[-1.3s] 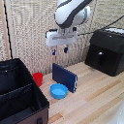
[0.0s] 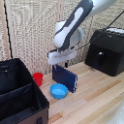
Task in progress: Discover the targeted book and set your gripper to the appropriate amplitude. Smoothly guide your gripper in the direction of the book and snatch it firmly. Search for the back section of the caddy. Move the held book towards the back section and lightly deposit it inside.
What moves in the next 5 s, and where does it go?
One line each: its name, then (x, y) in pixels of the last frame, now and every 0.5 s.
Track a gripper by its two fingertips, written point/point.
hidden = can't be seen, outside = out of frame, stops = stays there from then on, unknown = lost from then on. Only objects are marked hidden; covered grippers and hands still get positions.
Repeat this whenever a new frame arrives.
dark blue book: (64, 77) (64, 77) (64, 77) (65, 74) (67, 64) (66, 58) (62, 53) (59, 47) (58, 43) (58, 40) (54, 40)
gripper: (67, 67)/(58, 70) (68, 72)/(59, 75) (67, 72)/(60, 75) (64, 72)/(62, 72) (66, 61)/(63, 61) (69, 46)/(66, 47) (68, 37)/(65, 37) (61, 39)/(58, 39) (62, 37)/(59, 37) (62, 34)/(60, 33) (59, 34)/(57, 33)

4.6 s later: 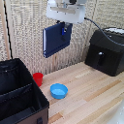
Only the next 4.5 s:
dark blue book: (58, 40) (53, 40) (46, 45) (38, 50) (31, 50) (23, 50) (15, 49) (10, 55) (5, 64) (0, 72)
gripper: (62, 34)/(60, 33) (58, 35)/(56, 34) (51, 39)/(49, 38) (44, 43)/(42, 42) (37, 42)/(35, 42) (29, 39)/(27, 38) (21, 38)/(19, 38) (17, 42)/(15, 41) (5, 52)/(4, 52) (1, 63)/outside

